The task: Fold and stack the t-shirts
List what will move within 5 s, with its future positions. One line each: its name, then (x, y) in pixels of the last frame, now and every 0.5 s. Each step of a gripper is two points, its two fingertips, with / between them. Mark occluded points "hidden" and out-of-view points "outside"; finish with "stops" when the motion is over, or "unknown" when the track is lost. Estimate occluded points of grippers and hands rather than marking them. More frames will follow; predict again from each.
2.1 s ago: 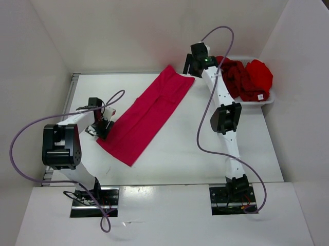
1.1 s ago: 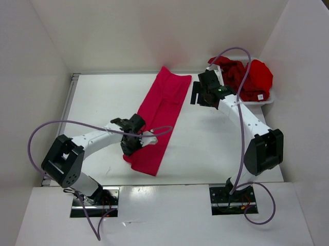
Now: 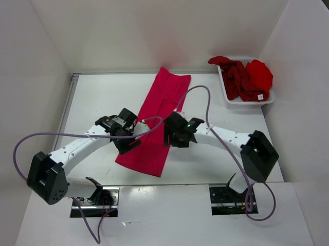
crimson t-shirt: (156, 125) (156, 125) (158, 125) (162, 124) (166, 124) stops
robot's left gripper: (120, 141)/(126, 152) (107, 134)/(117, 143) (106, 133)/(116, 143) (120, 128)/(129, 139) (139, 139)/(146, 151) (139, 142)/(148, 146) (136, 132)/(142, 138) (134, 146)/(130, 160) (138, 158)/(130, 166) (142, 166)/(134, 170) (144, 166)/(139, 168)
robot's right gripper: (165, 145)/(178, 146) (158, 157)/(167, 157) (161, 157)/(161, 157) (179, 154)/(179, 154) (177, 151)/(192, 154) (175, 163)/(189, 166) (173, 167)/(187, 170) (175, 167)/(189, 170) (178, 167)/(192, 172) (178, 170)/(192, 174) (177, 170)/(186, 172)

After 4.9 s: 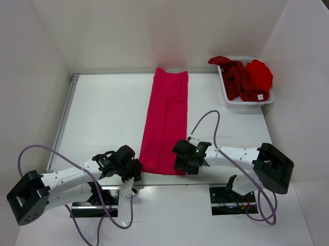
crimson t-shirt: (166, 124) (166, 124) (167, 115) (168, 109) (168, 106) stops
robot's left gripper: (143, 167)/(138, 169) (142, 166)/(142, 166) (153, 151)/(153, 151) (150, 125)/(150, 125) (152, 113)/(152, 113) (153, 111)/(153, 111) (155, 107)/(155, 115) (139, 80)/(146, 93) (117, 103)/(128, 113) stops
robot's right gripper: (176, 169)/(187, 172) (180, 172)/(180, 172) (178, 154)/(178, 154) (181, 128)/(181, 128) (182, 117)/(182, 117) (183, 116)/(183, 116) (179, 113)/(185, 114) (184, 108)/(188, 109) (164, 128)/(164, 128) (164, 119)/(164, 119) (164, 98)/(164, 98)

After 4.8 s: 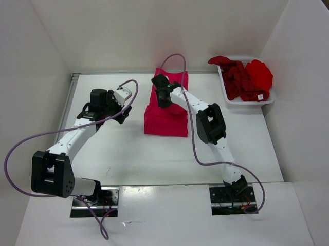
robot's left gripper: (117, 105)/(128, 114) (126, 107)/(136, 116) (129, 106)/(140, 116) (128, 106)/(139, 116) (127, 106)/(138, 116) (137, 100)/(147, 106) (140, 121)/(150, 125) (139, 129)/(147, 131) (141, 130)/(149, 132) (147, 133)/(149, 133) (147, 137)/(147, 137)
robot's right gripper: (164, 107)/(164, 107) (177, 100)/(177, 100) (172, 119)/(172, 119) (169, 116)/(169, 116) (169, 97)/(169, 97) (181, 109)/(192, 108) (182, 125)/(191, 127) (181, 130)/(190, 132) (182, 132)/(190, 135) (184, 136)/(187, 137) (184, 140)/(184, 140)

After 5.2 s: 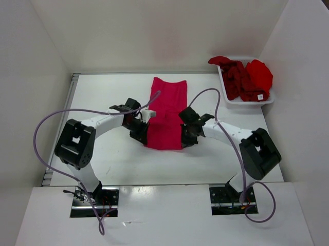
crimson t-shirt: (166, 115) (166, 125) (168, 128) (169, 126) (168, 120) (171, 114) stops
robot's left gripper: (147, 144)/(147, 144) (143, 145)/(143, 145) (154, 132)/(154, 132) (153, 126)/(153, 126) (155, 109)/(155, 109) (159, 103)/(159, 103) (148, 97)/(155, 96) (143, 105)/(151, 106) (144, 104)/(151, 105) (149, 108)/(153, 110) (155, 117)/(155, 117)
robot's right gripper: (182, 146)/(182, 146) (183, 155)/(183, 155) (182, 145)/(182, 145) (188, 131)/(188, 131) (187, 117)/(187, 117) (190, 108)/(190, 108) (188, 92)/(197, 96) (191, 112)/(201, 116) (189, 121)/(199, 125) (189, 123)/(198, 127) (188, 128)/(192, 129)

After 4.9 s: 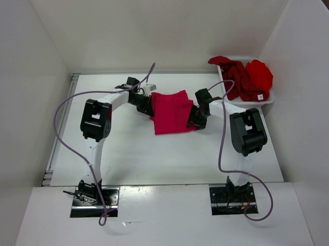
robot's left gripper: (154, 116)/(154, 116) (159, 119)/(159, 119) (155, 129)/(159, 129) (145, 121)/(150, 122) (150, 111)/(155, 112) (153, 112)/(159, 113) (151, 114)/(157, 115) (154, 113)/(160, 114) (158, 114)/(158, 114) (152, 107)/(152, 107) (150, 106)/(150, 106)
robot's right gripper: (187, 127)/(194, 129) (188, 130)/(189, 130) (187, 131)/(188, 131) (187, 131)/(188, 131) (187, 131)/(188, 132) (187, 131)/(188, 132) (188, 131)/(189, 131) (188, 132)/(189, 132) (188, 133)/(188, 133) (188, 133)/(188, 133) (184, 131)/(193, 133)

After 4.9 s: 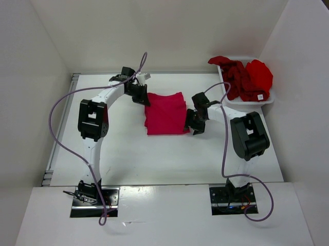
crimson t-shirt: (166, 114) (168, 114) (169, 115) (171, 115) (149, 105) (116, 93) (95, 90) (81, 91) stops
robot's left gripper: (150, 105)/(150, 105) (141, 103)/(152, 104) (140, 118)/(151, 119) (152, 124)/(157, 125) (140, 115)/(141, 115) (96, 99)/(97, 99) (78, 96)/(78, 96) (62, 94)/(76, 96) (73, 83)/(87, 86) (132, 71)/(142, 81) (144, 108)/(154, 115)
robot's right gripper: (184, 131)/(193, 134) (180, 112)/(189, 114) (182, 117)/(191, 119) (184, 114)/(193, 117) (187, 112)/(196, 115) (187, 113)/(196, 115) (188, 113)/(197, 115) (188, 113)/(197, 116) (188, 113)/(197, 116) (198, 96)/(210, 99) (236, 77)/(245, 83)

